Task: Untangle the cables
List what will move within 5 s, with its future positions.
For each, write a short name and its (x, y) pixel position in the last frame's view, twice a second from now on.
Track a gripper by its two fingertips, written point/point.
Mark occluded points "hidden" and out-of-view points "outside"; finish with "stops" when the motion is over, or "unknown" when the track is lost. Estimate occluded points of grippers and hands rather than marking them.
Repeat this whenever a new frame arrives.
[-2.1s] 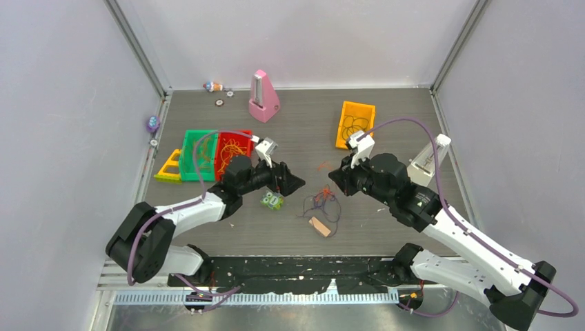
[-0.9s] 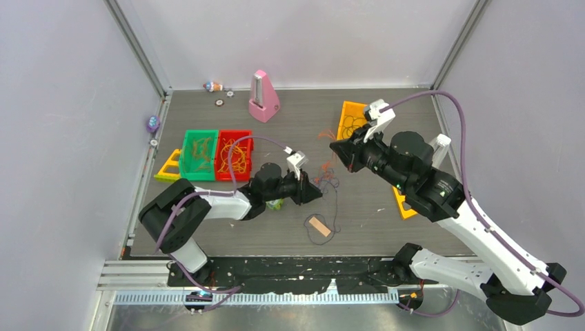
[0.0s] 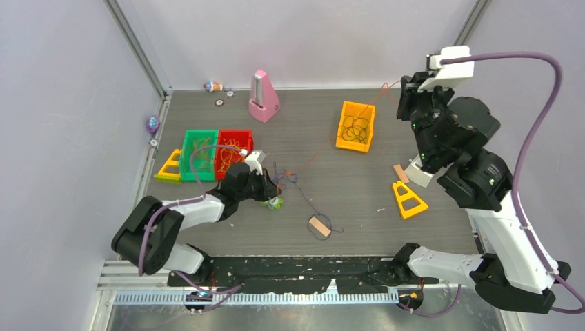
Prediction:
orange cable: (334, 135) (315, 185) (305, 192) (302, 194) (302, 194) (302, 194) (326, 181) (393, 164) (368, 142) (312, 130) (259, 135)
robot's left gripper: (280, 190)/(280, 190) (275, 185)/(275, 185) (272, 191)/(273, 192) (271, 201)/(271, 201) (271, 202)/(271, 202) (271, 204)/(272, 204) (271, 203)/(272, 204) (269, 204)/(269, 204) (267, 193)/(277, 196) (248, 170)/(272, 174) (187, 179)/(214, 165)
robot's right gripper: (406, 77)/(408, 77) (358, 156)/(381, 149) (317, 186)/(334, 175) (316, 189)/(338, 188) (322, 198)/(341, 208) (317, 198)/(320, 200) (360, 162)/(360, 163) (413, 165)/(413, 165) (386, 138)/(387, 138) (323, 112)/(324, 112) (268, 119)/(269, 119)

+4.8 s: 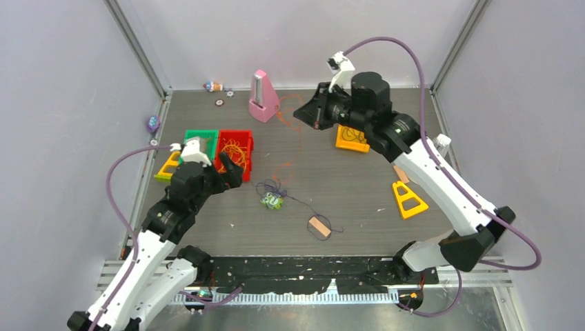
orange cable: (289, 137) (220, 133) (187, 137) (188, 152) (200, 176) (205, 185) (205, 185) (203, 182) (198, 171) (194, 160) (195, 155)
robot's left gripper: (215, 174)/(241, 167) (162, 180)/(190, 163) (141, 185)/(172, 166) (142, 184)/(174, 166) (164, 184)/(194, 169) (190, 211)/(213, 193) (193, 209)/(205, 191) (195, 200)/(196, 195) (190, 190)/(190, 190) (182, 157)/(182, 157) (178, 119)/(178, 119)
robot's right gripper: (294, 114)/(295, 114) (233, 124)/(234, 124) (186, 124)/(187, 123) (182, 136)/(189, 133) (210, 152)/(229, 143) (278, 170)/(301, 160) (289, 188)/(311, 177) (294, 183)/(314, 173) stops

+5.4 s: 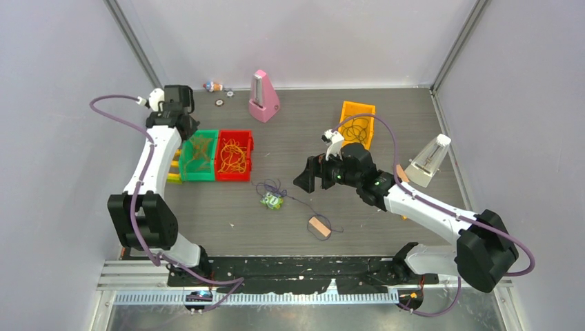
robot's left gripper: (188, 132)/(188, 132) (196, 156)/(196, 155) (200, 158)/(204, 155) (190, 162)/(209, 146) (188, 187)/(204, 169) (189, 190)/(199, 174) (194, 198)/(196, 180) (197, 201)/(195, 186) (193, 196)/(190, 184) (192, 197)/(189, 185) (191, 185)/(189, 178)
robot's right gripper: (295, 181)/(313, 173) (295, 181)/(313, 173) (298, 182)/(316, 174) (298, 189)/(318, 183) (277, 193)/(296, 185) (279, 195)/(296, 188) (277, 191)/(293, 184) stops

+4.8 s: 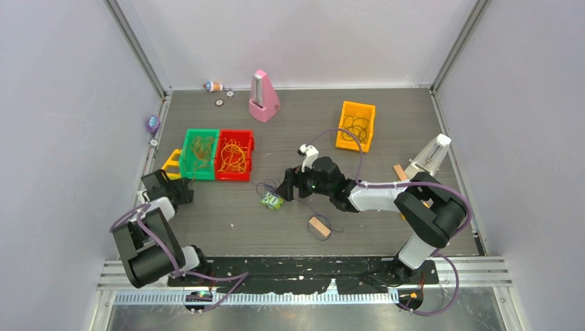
orange cable: (197, 163) (198, 159) (198, 157) (199, 154) (201, 152) stops
purple cable: (296, 205) (296, 205) (296, 205) (296, 205) (296, 205) (296, 205) (296, 205) (296, 205) (297, 205) (301, 206) (316, 203)
robot's left gripper: (191, 190)/(188, 181) (193, 180)/(193, 179) (183, 177)/(183, 176) (188, 157)/(188, 156) (199, 156)/(199, 156) (197, 159)/(205, 143) (199, 167)/(214, 146) (204, 174)/(230, 164) (214, 185)/(239, 179) (216, 185)/(241, 180) (236, 187)/(259, 186)
robot's right gripper: (276, 191)/(292, 184) (276, 192)/(292, 184) (276, 192)/(292, 184) (276, 192)/(292, 184) (277, 192)/(294, 185) (278, 192)/(295, 185) (281, 190)/(300, 182) (276, 186)/(297, 178) (266, 196)/(283, 186) (282, 189)/(283, 189) (309, 179)/(310, 179)

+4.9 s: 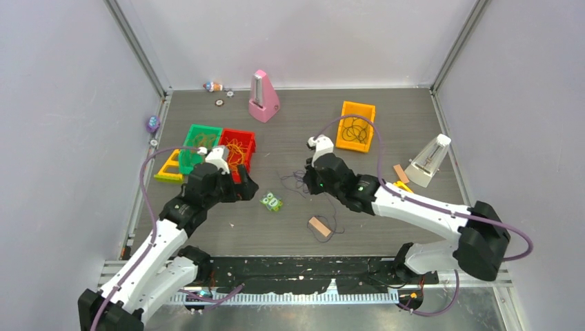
purple cable: (314, 201) (331, 216) (327, 217) (327, 217) (327, 217) (326, 216) (323, 215) (322, 214) (318, 211) (322, 202) (342, 166)
robot's left gripper: (234, 186)/(257, 185) (248, 188)/(271, 192) (259, 188)/(281, 196) (268, 186)/(290, 196) (285, 179)/(307, 187) (305, 191)/(318, 191) (294, 192)/(298, 191) (294, 190)/(297, 190) (289, 185)/(291, 185) (283, 182)/(285, 182) (280, 180)/(285, 182)
robot's right gripper: (305, 178)/(306, 178) (332, 198)/(343, 198) (338, 208)/(365, 209) (347, 222)/(370, 234) (332, 212)/(348, 228) (328, 203)/(346, 220) (323, 195)/(343, 211) (321, 192)/(341, 208) (312, 190)/(333, 204) (329, 196)/(329, 197) (359, 151)/(360, 151)

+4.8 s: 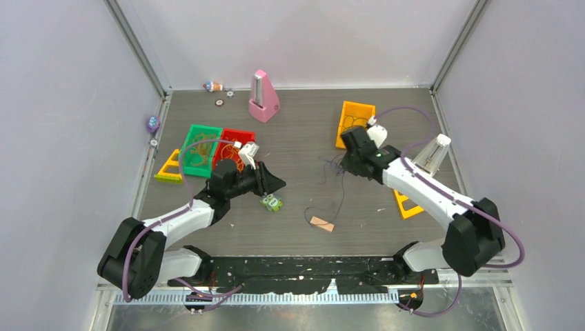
purple cable: (332, 185) (365, 124) (368, 90) (368, 69) (363, 101) (357, 126) stops
robot's left gripper: (281, 181)/(285, 182) (278, 181)/(290, 185) (277, 180)/(293, 188) (278, 180)/(294, 189) (277, 180)/(293, 188) (276, 180)/(293, 189) (276, 181)/(292, 189) (273, 178)/(290, 187) (264, 176)/(283, 185) (216, 163)/(244, 165) (190, 175)/(218, 171)
robot's right gripper: (346, 165)/(347, 165) (378, 108)/(378, 109) (388, 68)/(388, 69) (380, 53)/(380, 53) (370, 92)/(371, 93) (369, 117)/(369, 117) (354, 129)/(354, 129) (350, 116)/(366, 117) (357, 104)/(384, 107) (373, 164)/(400, 166) (382, 159)/(409, 161)

